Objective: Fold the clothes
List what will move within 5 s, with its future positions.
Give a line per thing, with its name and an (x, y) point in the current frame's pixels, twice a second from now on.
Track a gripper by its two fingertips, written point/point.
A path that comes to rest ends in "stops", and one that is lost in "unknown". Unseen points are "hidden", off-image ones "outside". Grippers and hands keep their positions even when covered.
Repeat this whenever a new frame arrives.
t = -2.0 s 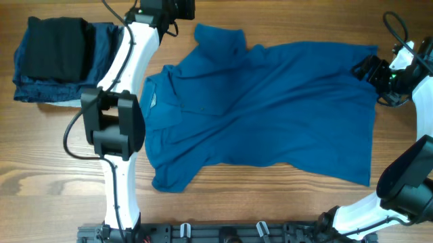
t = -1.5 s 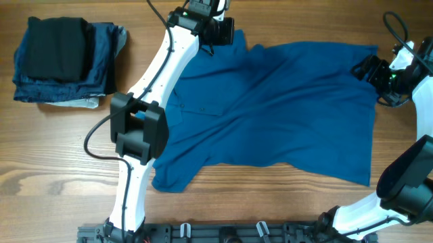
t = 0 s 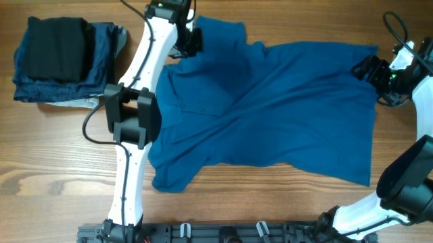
robot's left gripper: (195, 54)/(195, 54) (206, 44)/(206, 44) (171, 10)/(180, 8) (139, 16)/(168, 9) (127, 31)/(156, 23) (127, 36)/(156, 29) (125, 37)/(154, 30) (127, 46)/(154, 40) (142, 84)/(184, 80) (152, 137)/(182, 125) (150, 132)/(179, 119)
robot's right gripper: (352, 70)/(375, 88) (352, 70)/(375, 88) (352, 70)/(375, 88) (353, 68)/(376, 86) (368, 133)/(368, 133) (360, 135)/(360, 135) (373, 141)/(373, 141) (388, 103)/(400, 115) (371, 137)/(391, 162) (384, 165)/(395, 194) (380, 183)/(382, 187)

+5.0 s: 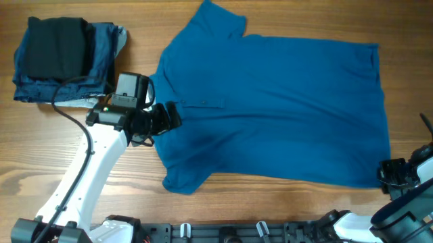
blue polo shirt: (266, 105) (266, 105) (266, 105) (266, 105) (266, 105) (266, 104) (264, 95) (263, 86) (262, 83) stops
robot's left gripper: (150, 132)/(179, 119) (163, 180)/(182, 175) (160, 181)/(179, 177) (164, 171)/(179, 167) (166, 187)/(188, 180) (176, 177)/(176, 177) (176, 152)/(176, 152) (166, 102)/(166, 102) (176, 87)/(176, 87) (164, 81)/(164, 81) (156, 75)/(181, 67)
robot's right gripper: (380, 183)/(382, 187) (381, 183)/(381, 184) (381, 182)/(381, 182) (381, 181)/(381, 182) (381, 180)/(381, 180) (381, 176)/(381, 177) (405, 149)/(405, 149) (396, 119)/(396, 119) (374, 97)/(374, 97) (378, 96)/(378, 97) (370, 66)/(390, 87)

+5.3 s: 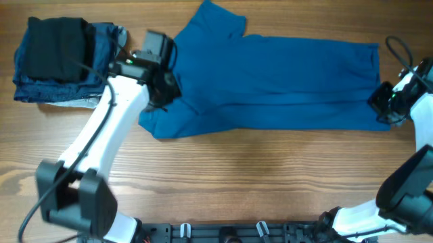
robot's left gripper: (163, 95)/(163, 95) (168, 127)/(168, 127) (147, 114)/(147, 114) (120, 81)/(120, 81) (84, 88)/(89, 84) (84, 89)/(90, 83) stops
robot's right gripper: (372, 105)/(372, 105) (365, 123)/(365, 123) (382, 118)/(383, 119) (237, 92)/(237, 92) (190, 119)/(196, 108) (194, 116)/(200, 106) (204, 77)/(205, 77) (212, 59)/(220, 54) (192, 85)/(198, 71) (182, 96)/(183, 84) (185, 79)/(185, 79)

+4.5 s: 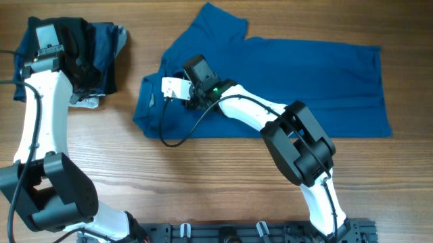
robot's right gripper: (182, 96)/(183, 84) (185, 79)/(185, 79) (198, 75)/(210, 59) (207, 67)/(217, 56) (194, 73)/(199, 65) (185, 95)/(185, 95) (202, 73)/(202, 72) (205, 62)/(205, 61) (190, 85)/(191, 84) (190, 74)/(190, 74) (201, 57)/(203, 55)

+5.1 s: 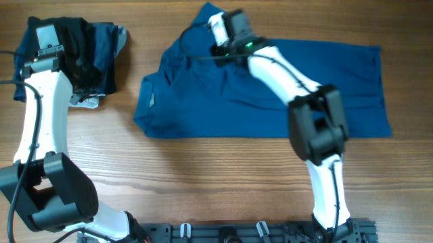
robot's right gripper: (214, 50)/(216, 49) (215, 74)/(217, 74) (250, 76)/(252, 76) (251, 116)/(251, 116) (251, 114)/(251, 114) (267, 87)/(268, 87) (289, 107)/(290, 107) (298, 81)/(299, 81) (314, 106)/(314, 106) (315, 94)/(316, 94) (358, 89)/(361, 91)

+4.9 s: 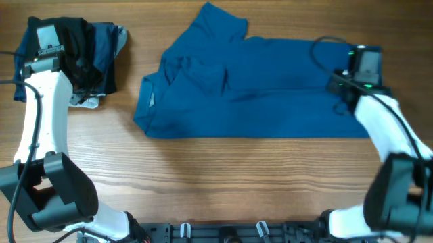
robot's left gripper: (86, 93)/(96, 83) (86, 92)/(96, 81) (107, 67)/(115, 61) outside outside (195, 20)/(210, 22) (196, 22)/(208, 24) (195, 23)/(209, 25) (201, 24)/(202, 24) (188, 4)/(189, 4) (178, 38)/(178, 38)
robot's right gripper: (341, 81)/(344, 83) (360, 106)/(362, 108) (356, 84)/(366, 89) (393, 13)/(411, 21) (366, 29)/(382, 35) (364, 32)/(381, 37) (357, 43)/(375, 48) (356, 47)/(376, 52) (363, 49)/(365, 49) (363, 49)/(363, 50) (360, 61)/(360, 61)

